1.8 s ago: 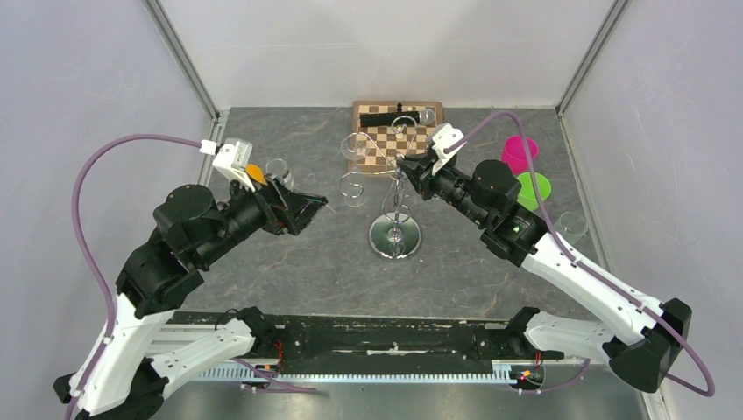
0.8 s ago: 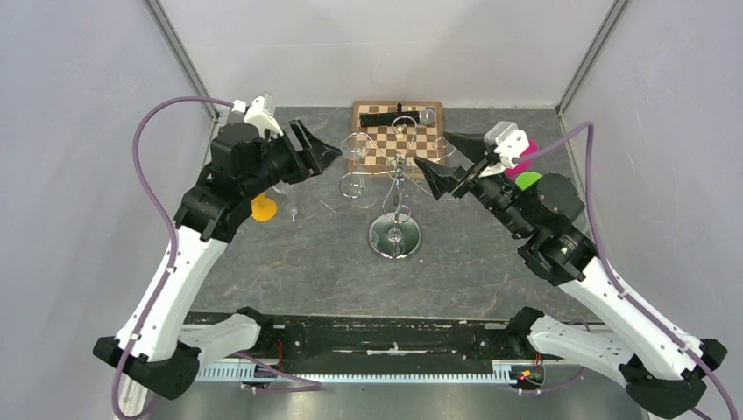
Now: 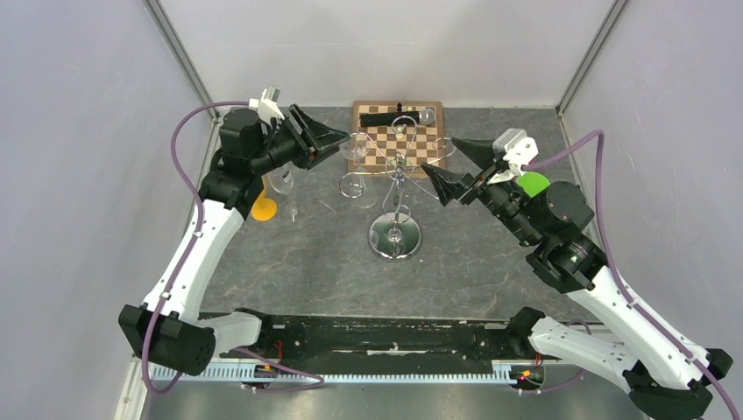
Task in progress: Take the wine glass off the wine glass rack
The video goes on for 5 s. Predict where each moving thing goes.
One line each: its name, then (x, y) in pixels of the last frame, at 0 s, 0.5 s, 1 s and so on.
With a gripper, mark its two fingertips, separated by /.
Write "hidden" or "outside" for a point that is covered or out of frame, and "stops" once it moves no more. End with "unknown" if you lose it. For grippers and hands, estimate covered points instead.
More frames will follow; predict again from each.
clear wine glass: (361, 176) (361, 176) (359, 173) (354, 171) (352, 165) (355, 161) (351, 166) (333, 178) (315, 189) (302, 216) (299, 249)
robot's left gripper: (339, 146)/(347, 135) (345, 144)/(348, 140) (347, 142)/(347, 142) (345, 142)/(345, 142) (341, 132)/(341, 132) (347, 125)/(347, 125) (356, 132)/(356, 132) (350, 146)/(350, 146) (323, 164)/(323, 164) (308, 194)/(308, 194) (317, 239)/(317, 239)
robot's right gripper: (424, 161)/(452, 138) (426, 163)/(453, 140) (426, 163)/(453, 140) (427, 163)/(455, 140) (429, 162)/(457, 139) (436, 163)/(465, 140) (434, 166)/(463, 143) (434, 168)/(462, 145) (432, 171)/(459, 149) (424, 171)/(449, 148) (430, 199)/(453, 177)

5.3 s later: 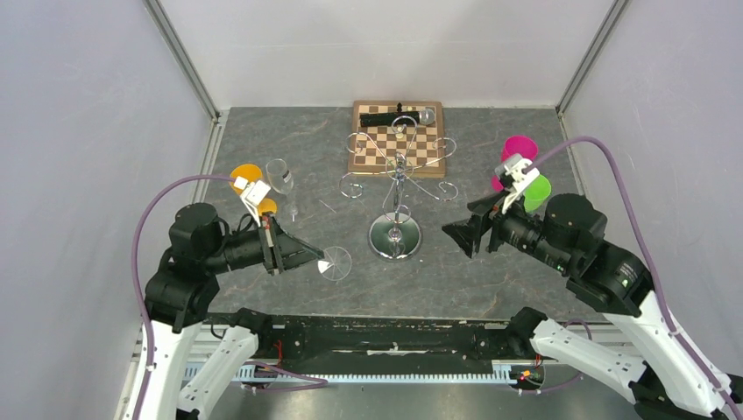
clear wine glass: (302, 260) (316, 266) (344, 278) (372, 284) (382, 273) (385, 265) (388, 265) (390, 265) (385, 263) (386, 263) (396, 261)
robot's left gripper: (323, 251)/(323, 251) (344, 265)/(344, 265) (367, 279)/(367, 279) (395, 296)/(395, 296) (407, 307)/(407, 307) (416, 307)/(416, 307) (421, 308)/(421, 308) (424, 309)/(424, 309) (427, 313)/(427, 313) (414, 302)/(425, 323) (399, 284)/(414, 305)
robot's right gripper: (442, 224)/(465, 205) (436, 254)/(457, 241) (427, 271)/(444, 261) (422, 283)/(436, 275) (418, 290)/(429, 283) (414, 295)/(422, 290) (411, 297)/(416, 294) (407, 302)/(409, 301) (406, 301)/(407, 301) (410, 304)/(410, 304) (420, 293)/(420, 292)

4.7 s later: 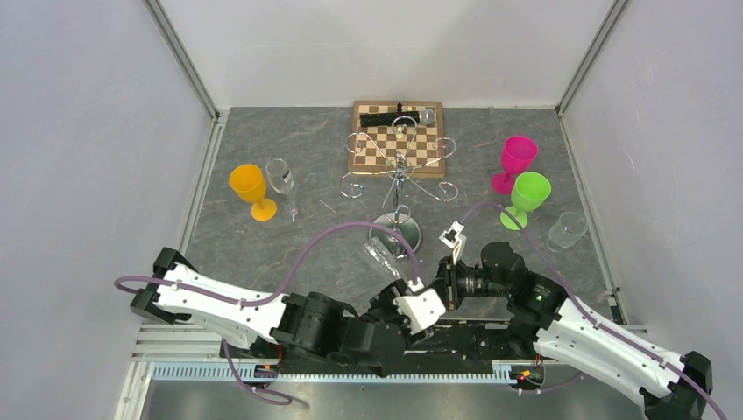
clear wine glass: (387, 262) (401, 259) (403, 251) (404, 243) (404, 242) (401, 246) (399, 250) (398, 252) (393, 250) (361, 245) (319, 235)
robot's left gripper: (407, 297)/(420, 319) (388, 275)/(405, 293) (366, 258)/(385, 267) (357, 246)/(372, 249) (353, 246)/(365, 243) (358, 251)/(366, 246) (364, 251)/(367, 249) (367, 249)/(367, 249) (364, 249)/(364, 249) (343, 243)/(343, 243) (303, 235)/(303, 235)
robot's right gripper: (413, 303)/(414, 302) (423, 283)/(424, 282) (429, 268)/(429, 267) (438, 259)/(439, 258) (439, 258)/(439, 257) (436, 260)/(436, 258) (433, 259)/(433, 257) (433, 258)/(433, 257) (432, 260)/(435, 245) (434, 262)/(441, 239) (432, 261)/(442, 236)

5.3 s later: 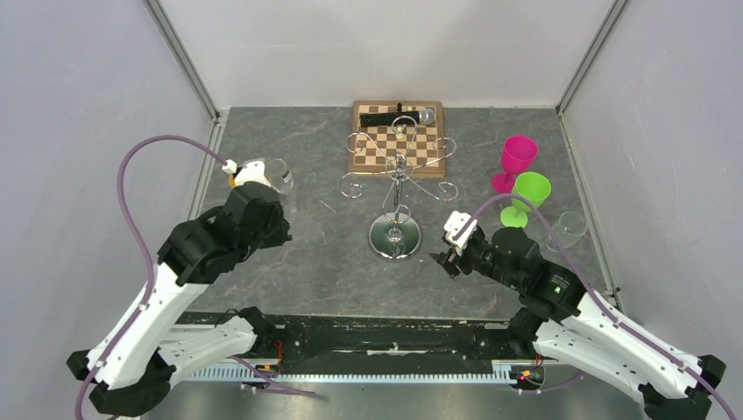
clear wine glass: (295, 226) (289, 219) (279, 217) (269, 215) stops
robot's left gripper: (287, 225)/(287, 225) (268, 215)/(268, 215) (256, 214)/(256, 214) (253, 208)/(253, 208) (250, 206)/(256, 204) (243, 206)/(261, 199) (240, 198)/(266, 189) (265, 196)/(290, 193) (299, 214)/(323, 219) (301, 227)/(325, 232) (301, 227)/(325, 232)
robot's right gripper: (430, 253)/(444, 230) (422, 260)/(436, 237) (422, 265)/(435, 242) (422, 269)/(436, 245) (420, 275)/(439, 244) (424, 273)/(445, 244) (433, 254)/(462, 231) (460, 228)/(498, 215) (482, 219)/(525, 210) (493, 220)/(537, 214) (495, 222)/(538, 217)

